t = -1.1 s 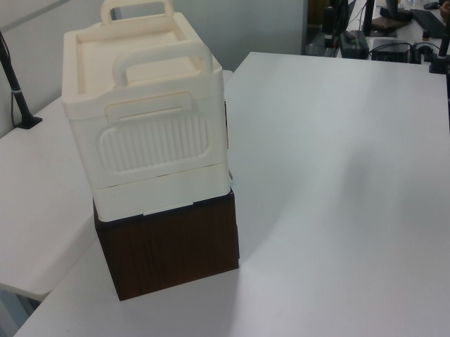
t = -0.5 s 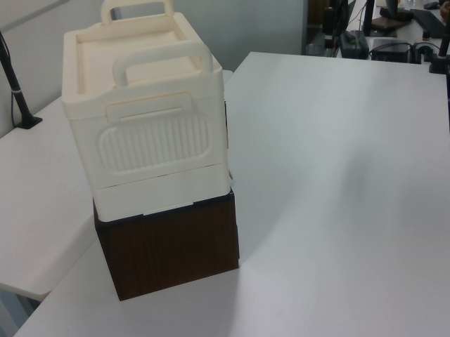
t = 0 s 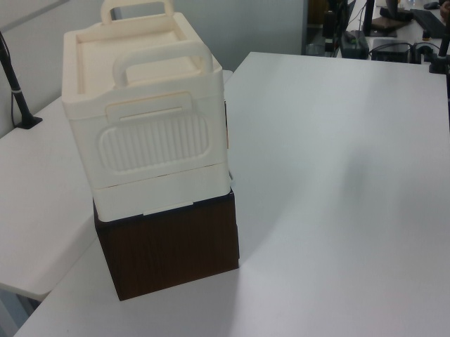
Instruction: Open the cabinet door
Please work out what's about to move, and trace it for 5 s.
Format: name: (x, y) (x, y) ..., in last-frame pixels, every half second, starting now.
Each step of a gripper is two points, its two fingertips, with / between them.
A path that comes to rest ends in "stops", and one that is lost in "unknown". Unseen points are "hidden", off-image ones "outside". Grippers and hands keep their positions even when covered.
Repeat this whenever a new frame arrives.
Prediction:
cream cabinet door: (209, 98) (209, 98) (209, 98) (209, 98) (209, 98) (209, 98) (209, 98) (209, 98) (214, 97) (229, 93) (238, 87)
gripper: (339, 36)/(331, 50) (321, 46)/(321, 60) (292, 56)/(299, 71) (257, 78)/(269, 98) (230, 101)/(243, 123) (228, 114)/(236, 131) (223, 109)/(229, 123) (223, 114)/(225, 119) (230, 113)/(231, 117) (273, 81)/(278, 92) (293, 33)/(302, 47)

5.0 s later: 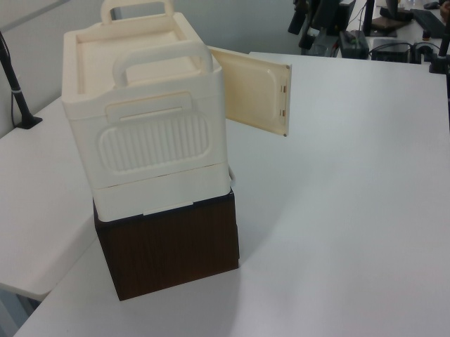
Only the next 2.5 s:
cream cabinet door: (238, 87) (241, 84) (242, 70) (232, 60) (234, 60) (236, 61)
gripper: (293, 33)/(303, 47) (288, 72)/(300, 89) (288, 58)/(292, 74) (305, 48)/(301, 65) (324, 46)/(314, 62) (326, 50)/(317, 66)

